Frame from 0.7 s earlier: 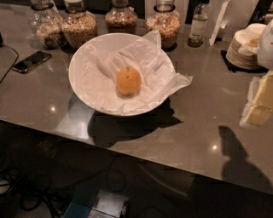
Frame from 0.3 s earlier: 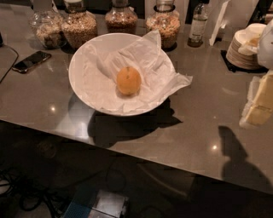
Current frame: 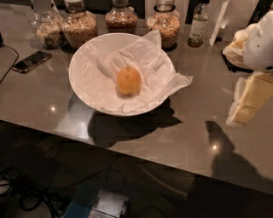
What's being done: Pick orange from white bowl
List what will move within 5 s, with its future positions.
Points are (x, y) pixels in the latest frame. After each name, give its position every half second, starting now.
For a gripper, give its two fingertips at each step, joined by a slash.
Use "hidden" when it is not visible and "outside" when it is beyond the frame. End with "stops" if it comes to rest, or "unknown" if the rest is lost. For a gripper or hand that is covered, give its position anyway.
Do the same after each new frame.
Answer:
robot gripper: (230, 124)/(223, 52) (191, 121)/(173, 56) (164, 112)/(143, 52) (144, 99)/(124, 42) (124, 86)/(104, 33) (127, 91)/(119, 38) (125, 94)/(122, 46) (122, 96)/(120, 52) (120, 95)/(120, 57) (120, 95)/(122, 63) (124, 101)/(127, 68)

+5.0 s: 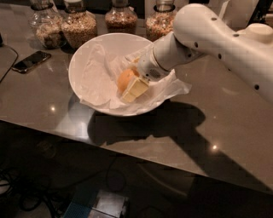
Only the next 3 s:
orange: (130, 82) (129, 82) (129, 83) (130, 83) (131, 80) (131, 74) (131, 69)
robot gripper: (124, 101)/(127, 68) (125, 101)/(128, 69) (126, 100)/(129, 71) (127, 99)/(130, 73) (128, 97)/(132, 67) (129, 95)/(133, 56) (130, 95)/(133, 44)

